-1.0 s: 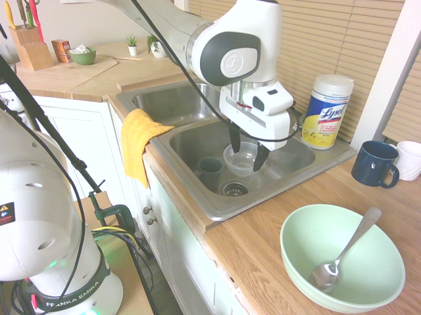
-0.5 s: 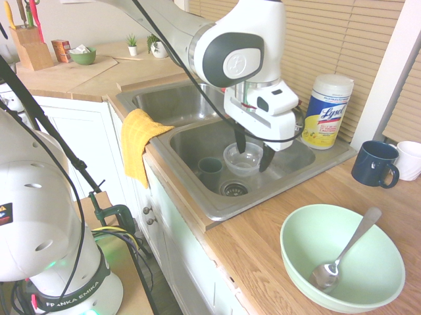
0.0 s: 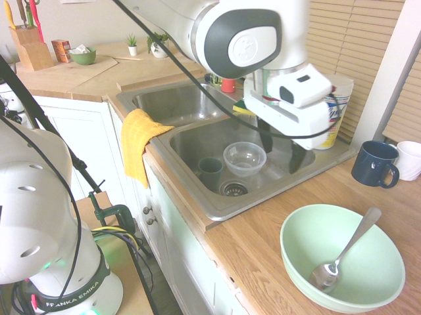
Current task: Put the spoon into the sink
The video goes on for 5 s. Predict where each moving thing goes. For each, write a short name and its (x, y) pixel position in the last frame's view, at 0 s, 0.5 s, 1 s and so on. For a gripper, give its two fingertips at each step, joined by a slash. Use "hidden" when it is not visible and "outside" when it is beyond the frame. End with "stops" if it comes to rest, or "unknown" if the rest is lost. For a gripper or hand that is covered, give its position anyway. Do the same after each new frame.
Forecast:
metal spoon: (342, 255) (342, 255) (342, 255) (342, 255) (342, 255) (341, 255) (338, 256) (343, 257) (344, 255) (346, 227) (330, 161)
gripper: (294, 165)/(271, 147) (319, 187)/(291, 163) (332, 212)/(301, 185) (346, 227)/(312, 198) (366, 242)/(329, 212) (366, 246)/(335, 221) (362, 242)/(348, 230) (364, 230)/(363, 230) (359, 229)/(359, 229) (362, 199)/(362, 199) (340, 140)/(340, 140)

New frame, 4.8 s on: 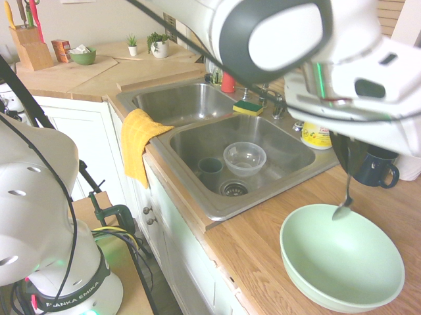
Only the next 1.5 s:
metal spoon: (347, 184) (305, 127) (276, 140) (248, 160)
gripper: (350, 165)/(350, 165) (307, 98)/(307, 98) (246, 101)/(246, 101) (244, 146)/(244, 146)

